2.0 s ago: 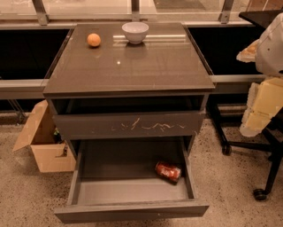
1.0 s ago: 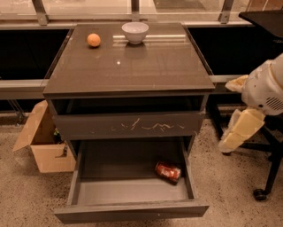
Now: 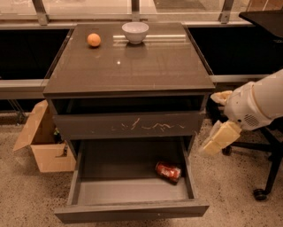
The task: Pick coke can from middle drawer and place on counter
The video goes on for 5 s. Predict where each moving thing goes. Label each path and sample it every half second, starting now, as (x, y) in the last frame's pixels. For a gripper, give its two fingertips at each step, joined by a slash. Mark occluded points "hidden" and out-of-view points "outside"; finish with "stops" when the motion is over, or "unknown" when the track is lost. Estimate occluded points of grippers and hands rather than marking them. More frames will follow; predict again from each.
robot gripper with yellow fingers: (211, 97)/(201, 153) (198, 114)/(189, 167) (187, 133)/(182, 184) (185, 140)/(180, 188) (183, 141)/(178, 189) (180, 145)/(175, 189) (177, 149)/(172, 189) (174, 149)/(169, 187) (171, 150)/(167, 187) (169, 151)/(166, 186) (168, 153)/(165, 187)

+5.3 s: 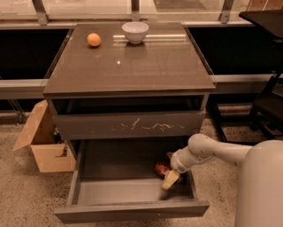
red coke can: (168, 171) (168, 174) (170, 173) (172, 167) (176, 158) (178, 149) (183, 131) (188, 108) (192, 88) (196, 68) (198, 61)
robot gripper with yellow fingers: (167, 153)/(164, 188) (164, 161)/(161, 183) (165, 162)/(162, 180) (166, 156)/(165, 174) (170, 148)/(171, 168) (172, 138)/(173, 160) (175, 119)/(177, 143) (179, 96)/(181, 122) (184, 75)/(186, 103) (189, 54)/(190, 83) (190, 47)/(191, 77)

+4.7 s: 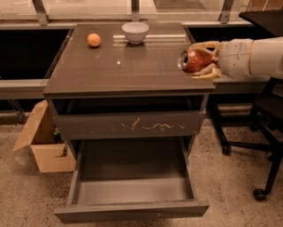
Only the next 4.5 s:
red coke can: (198, 61) (194, 57) (184, 46) (180, 45) (175, 43) (171, 42) (170, 41) (167, 47) (164, 45) (162, 41)
robot gripper with yellow fingers: (190, 47)/(191, 77) (187, 44)/(187, 73) (180, 34)/(177, 62) (176, 32)/(171, 58) (172, 29)/(165, 54) (169, 28)/(161, 50) (167, 27)/(159, 49) (173, 20)/(158, 59) (182, 15)/(162, 61) (188, 12)/(166, 61)

